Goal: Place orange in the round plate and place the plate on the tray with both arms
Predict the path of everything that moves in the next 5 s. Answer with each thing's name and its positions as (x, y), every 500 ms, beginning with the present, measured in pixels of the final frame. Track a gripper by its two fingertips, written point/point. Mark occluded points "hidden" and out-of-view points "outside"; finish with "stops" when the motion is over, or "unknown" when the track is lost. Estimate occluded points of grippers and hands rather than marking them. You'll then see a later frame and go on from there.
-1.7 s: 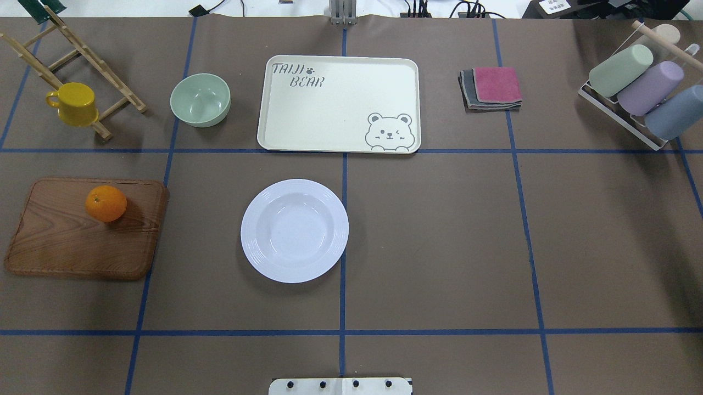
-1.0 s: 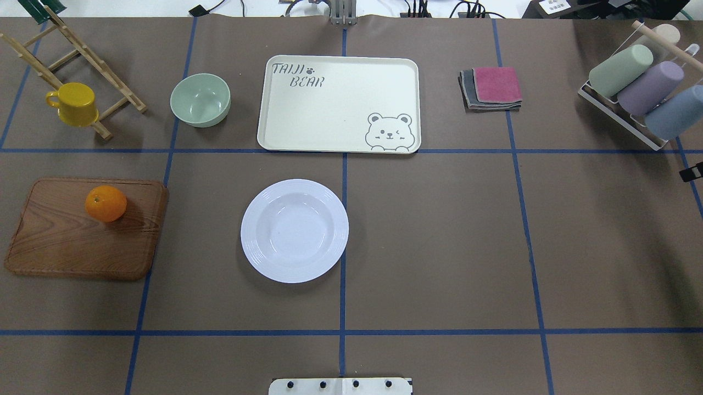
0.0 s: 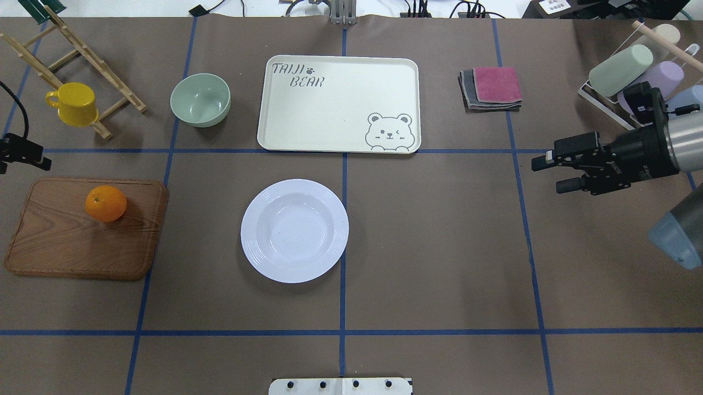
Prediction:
orange: (105, 203) (105, 203) (105, 203) (105, 203) (105, 203) (105, 203) (115, 201) (150, 187) (211, 185) (255, 204) (276, 221)
robot's left gripper: (7, 166)/(48, 164) (58, 171)/(99, 169) (76, 182)/(116, 179) (80, 192)/(120, 189) (81, 197)/(121, 195) (85, 204)/(123, 202) (96, 206)/(128, 204) (131, 193)/(163, 188) (204, 186)/(237, 177) (244, 212)/(277, 204) (253, 220)/(290, 212)
robot's right gripper: (528, 168)/(552, 189) (462, 183)/(481, 211) (422, 197)/(441, 224) (404, 206)/(422, 232) (403, 206)/(421, 233) (402, 207)/(421, 234) (403, 207)/(421, 233) (378, 200)/(396, 226) (353, 210)/(373, 233) (344, 216)/(365, 236) (339, 224)/(361, 243)

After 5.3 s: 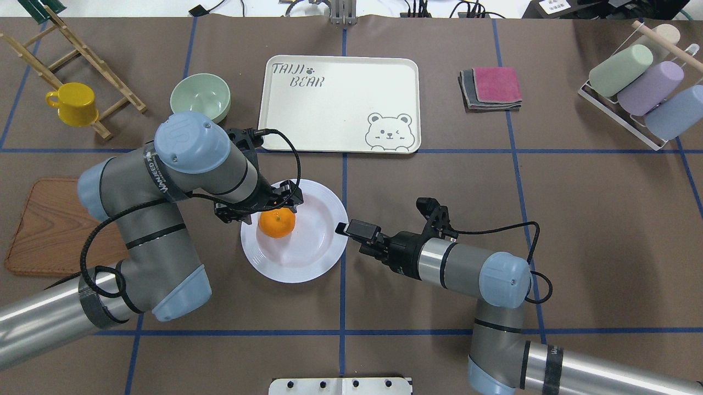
orange: (277, 219) (277, 219) (277, 219) (277, 219) (265, 215) (264, 190) (268, 158) (293, 114) (327, 94) (337, 90) (340, 91)
round white plate: (294, 230) (294, 230) (294, 230) (294, 230) (283, 222) (282, 199) (286, 169) (308, 128) (336, 109) (344, 107) (346, 109)
robot's left gripper: (251, 217)/(291, 207) (232, 205)/(273, 195) (222, 204)/(264, 195) (220, 204)/(262, 195) (210, 197)/(252, 188) (190, 187)/(232, 179) (176, 180)/(219, 173) (124, 165)/(168, 164) (111, 161)/(154, 163) stops
robot's right gripper: (336, 228)/(359, 246) (325, 231)/(348, 250) (316, 230)/(339, 248) (316, 227)/(338, 244) (305, 216)/(316, 225) (308, 213)/(309, 214) (309, 200)/(310, 201) (340, 139)/(340, 141) (359, 125)/(360, 126) (365, 124)/(366, 126) (367, 146)/(394, 164)

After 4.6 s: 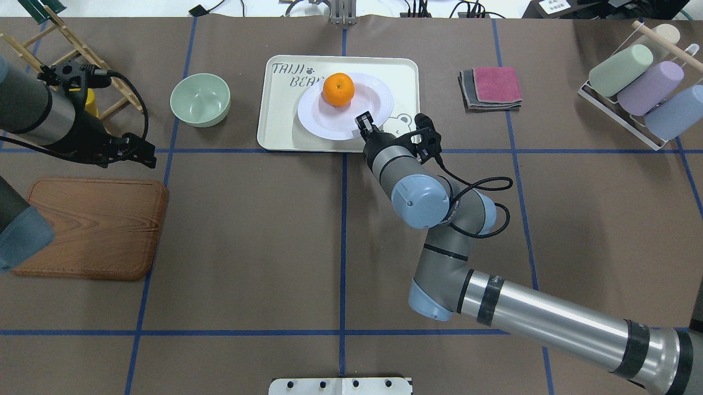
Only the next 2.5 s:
robot's left gripper: (110, 161)/(153, 162) (109, 160)/(153, 161) (79, 160)/(123, 165) outside/(2, 165) outside outside
robot's right gripper: (362, 124)/(366, 131) (373, 149)/(403, 167) (458, 117)/(495, 126) (535, 107)/(573, 103) (654, 125)/(697, 123) outside

